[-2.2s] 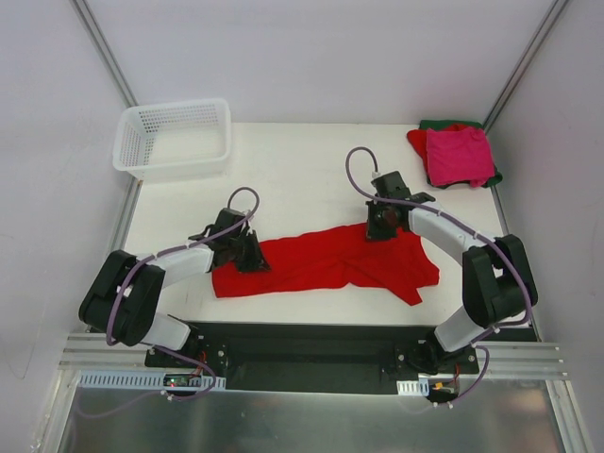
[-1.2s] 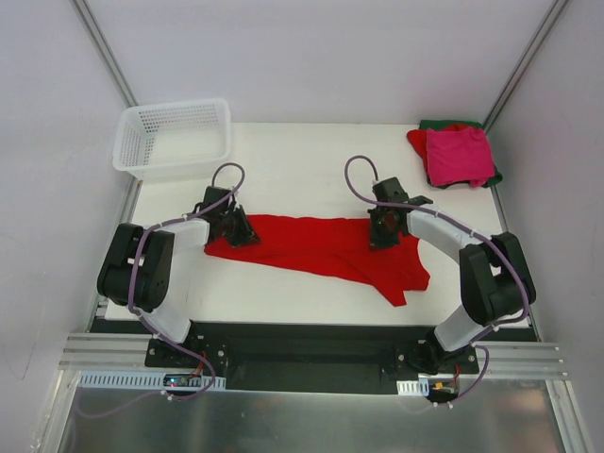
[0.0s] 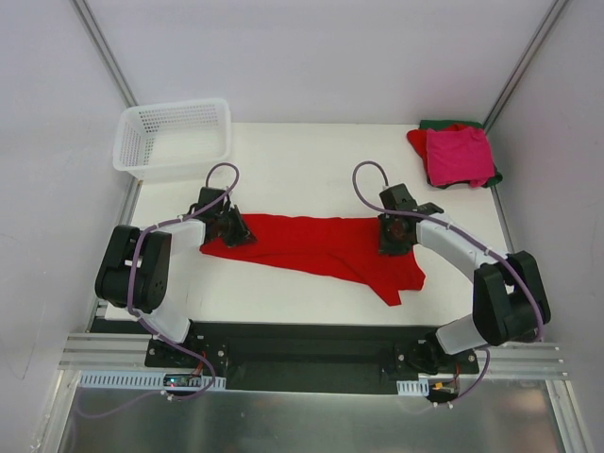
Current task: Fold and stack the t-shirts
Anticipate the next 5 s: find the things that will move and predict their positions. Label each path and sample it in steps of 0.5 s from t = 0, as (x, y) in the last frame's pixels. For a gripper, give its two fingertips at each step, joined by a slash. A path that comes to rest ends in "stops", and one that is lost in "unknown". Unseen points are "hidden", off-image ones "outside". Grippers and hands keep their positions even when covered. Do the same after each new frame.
robot's right gripper: (382, 254)/(389, 254) (381, 253)/(382, 253) (381, 250)/(381, 250) (383, 253)/(386, 253) (389, 270)/(396, 270) (386, 261)/(392, 261) (375, 249)/(381, 249) (375, 249)/(378, 249) (376, 249)/(377, 249) (375, 245)/(380, 245) (373, 244)/(378, 244)

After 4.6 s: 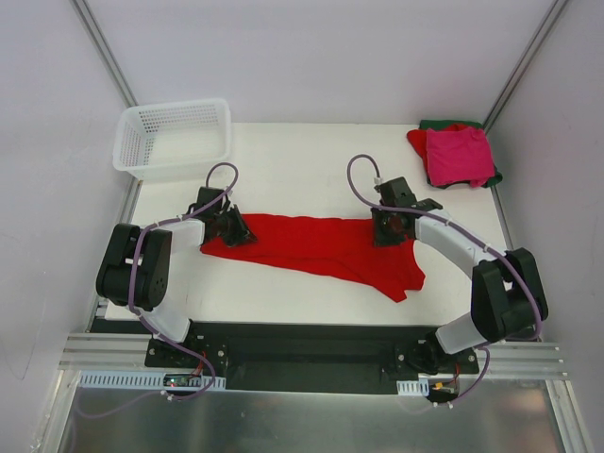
robot's left gripper: (255, 239)/(255, 239) (255, 239)/(255, 239) (255, 239)/(255, 239) (255, 239)/(255, 239) (255, 239)/(255, 239) (255, 239)/(258, 238) (280, 231)/(290, 229) (329, 243)/(335, 243) (343, 227)/(348, 227) (342, 234)/(346, 234) (344, 241)/(347, 241)
robot's right gripper: (374, 244)/(379, 244) (373, 245)/(378, 245) (373, 245)/(373, 245) (371, 244)/(371, 244) (345, 228)/(345, 228) (334, 237)/(349, 234) (362, 239)/(381, 238) (386, 255)/(407, 259) (394, 261)/(415, 268) stops

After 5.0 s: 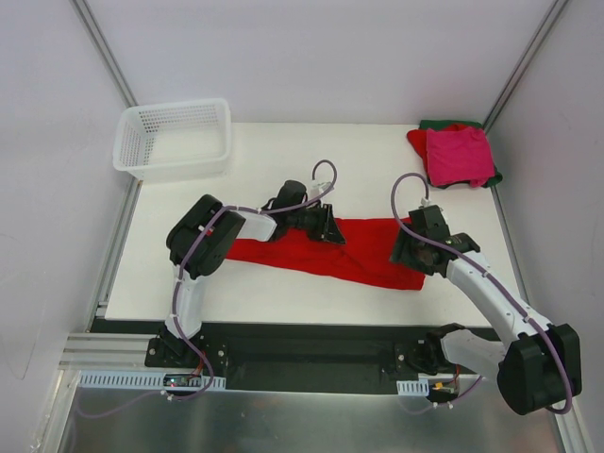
robot's right gripper: (393, 259)/(413, 266) (391, 257)/(411, 264) (392, 251)/(397, 253) (391, 251)/(397, 253) (392, 256)/(398, 258) (395, 257)/(395, 257) (400, 249)/(400, 249) (400, 246)/(400, 246) (396, 251)/(396, 251) (395, 249)/(404, 252) (400, 246)/(400, 246)

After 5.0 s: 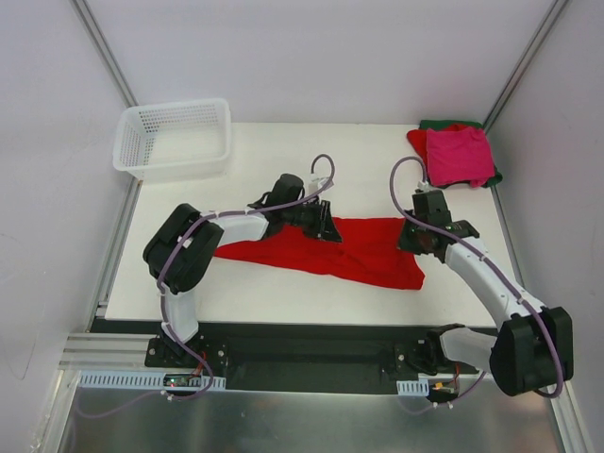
robot's left gripper: (341, 239)/(343, 239) (337, 247)/(337, 247) (336, 250)/(342, 251) (338, 258)/(343, 258) (340, 257)/(344, 258) (344, 261)/(344, 261) (334, 271)/(334, 271) (333, 271)/(333, 272) (335, 268)/(335, 268) (329, 275)/(329, 276) (322, 275)/(330, 277)
robot's right gripper: (398, 246)/(398, 246) (382, 247)/(382, 247) (380, 248)/(380, 248) (380, 249)/(380, 249) (380, 249)/(380, 249) (380, 250)/(380, 250) (378, 252)/(378, 252) stops

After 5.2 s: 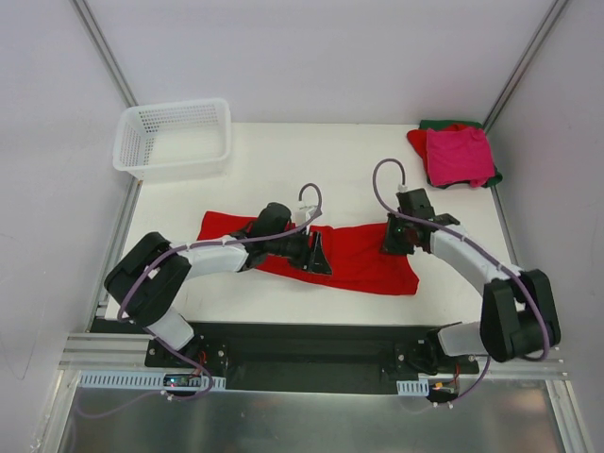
robot's left gripper: (324, 268)/(333, 271) (325, 255)/(329, 257) (311, 245)/(316, 246) (302, 240)/(307, 241) (302, 240)/(304, 241) (342, 239)/(342, 239) (355, 262)/(356, 261) (351, 270)/(351, 270) (351, 271)/(351, 271) (353, 264)/(354, 264) (346, 257)/(347, 258)
robot's right gripper: (381, 250)/(384, 251) (386, 249)/(386, 249) (374, 249)/(374, 249) (392, 242)/(392, 242) (403, 234)/(403, 234) (399, 221)/(399, 221) (401, 230)/(401, 230) (402, 232)/(402, 232) (395, 240)/(395, 240) (384, 254)/(384, 254) (367, 256)/(367, 256)

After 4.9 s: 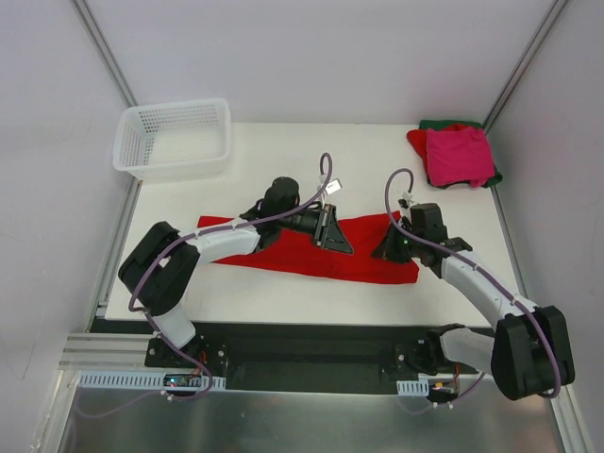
red t-shirt: (316, 248) (316, 248) (316, 248) (316, 248) (316, 248) (316, 248) (316, 248) (313, 250) (310, 253) (305, 260) (308, 266)
robot's left gripper: (354, 250)/(354, 250) (308, 250)/(309, 250) (287, 207)/(288, 207) (272, 202)/(273, 202) (264, 207)/(264, 207) (265, 212)/(265, 212) (270, 220)/(270, 220) (274, 235)/(274, 235) (272, 252)/(273, 252) (281, 273)/(281, 274) (289, 286)/(290, 286)
robot's right gripper: (372, 254)/(372, 254) (362, 255)/(362, 255) (356, 258)/(356, 258) (362, 269)/(362, 269) (353, 286)/(353, 286) (350, 288)/(350, 288) (346, 283)/(346, 283) (346, 275)/(346, 275) (352, 262)/(352, 262) (347, 232)/(347, 232) (342, 237)/(342, 237)

